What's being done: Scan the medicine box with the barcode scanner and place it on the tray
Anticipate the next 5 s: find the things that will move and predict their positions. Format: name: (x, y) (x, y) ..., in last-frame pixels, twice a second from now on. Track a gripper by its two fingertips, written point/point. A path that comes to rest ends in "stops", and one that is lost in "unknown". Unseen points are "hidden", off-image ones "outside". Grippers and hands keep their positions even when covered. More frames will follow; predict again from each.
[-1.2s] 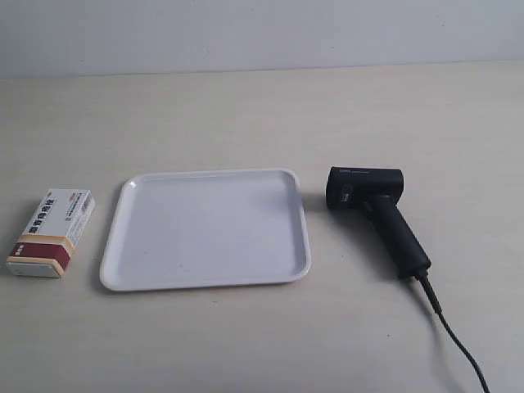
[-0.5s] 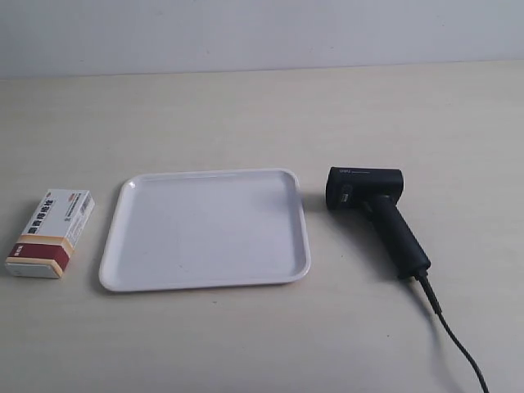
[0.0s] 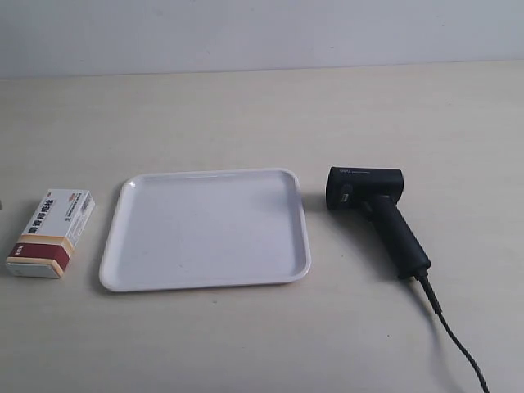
white and red medicine box: (51, 233) (51, 233) (75, 181) (166, 169) (202, 184) (205, 195) (194, 199) (182, 202) (176, 205) (179, 210) (182, 214)
black barcode scanner: (381, 213) (381, 213) (381, 213) (381, 213) (381, 213) (381, 213) (396, 191) (403, 188) (402, 191) (394, 195) (386, 198)
robot's left gripper: outside (19, 221)/(93, 231) (41, 199)/(82, 208) (172, 143)/(190, 177) (198, 171)/(213, 207) (196, 178)/(209, 216) (186, 182)/(195, 221) (193, 190)/(196, 233) (177, 185)/(178, 228) (178, 183)/(189, 218) (175, 202)/(188, 233)
robot's right gripper: outside outside outside (453, 183)/(480, 185) (355, 204)/(416, 196) (357, 211)/(397, 199) (371, 185)/(414, 166) (371, 196)/(410, 171) (379, 188)/(418, 164) (370, 187)/(411, 169) (361, 201)/(400, 189)

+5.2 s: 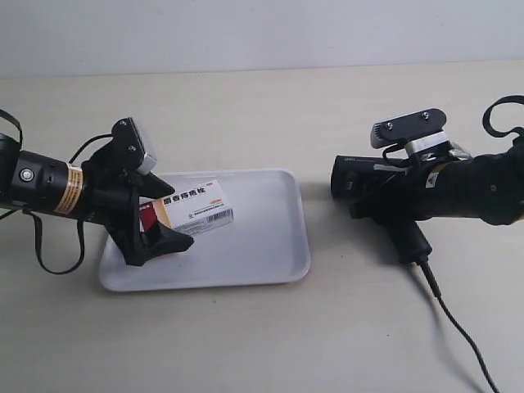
robot's left gripper: (174, 196)/(191, 243) (157, 115)/(167, 136) (86, 256)/(88, 258) (37, 245)/(39, 247) outside outside stops
robot's right gripper: (360, 201)/(400, 190) (426, 107)/(464, 101) outside outside outside outside outside outside outside outside outside

